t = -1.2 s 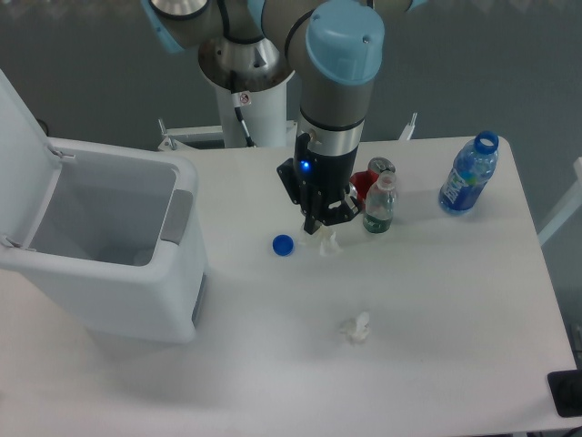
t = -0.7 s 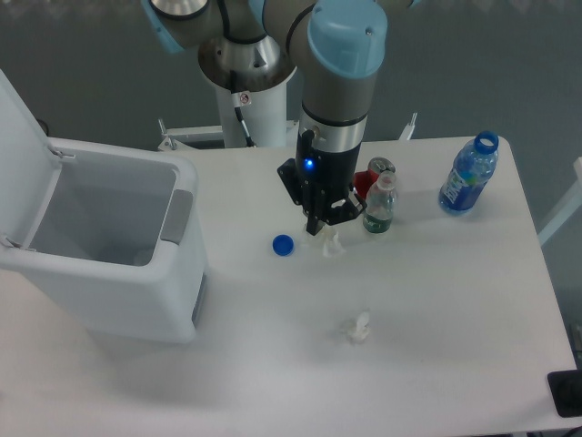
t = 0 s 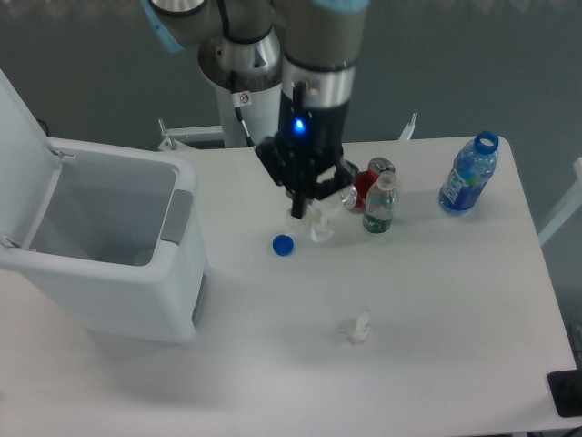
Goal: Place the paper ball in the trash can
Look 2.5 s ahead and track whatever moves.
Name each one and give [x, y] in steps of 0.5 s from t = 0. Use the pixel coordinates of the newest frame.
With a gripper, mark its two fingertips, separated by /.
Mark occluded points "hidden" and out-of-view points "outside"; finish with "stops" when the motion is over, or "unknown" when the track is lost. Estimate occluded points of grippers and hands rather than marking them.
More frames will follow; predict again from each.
crumpled white paper ball: [311, 224] [237, 198] [171, 197] [104, 197] hidden hidden
gripper: [303, 217]/[303, 217] [243, 182]/[243, 182] [139, 178]/[139, 178] [93, 184]/[93, 184] [123, 193]/[60, 163] [162, 195]/[97, 168]

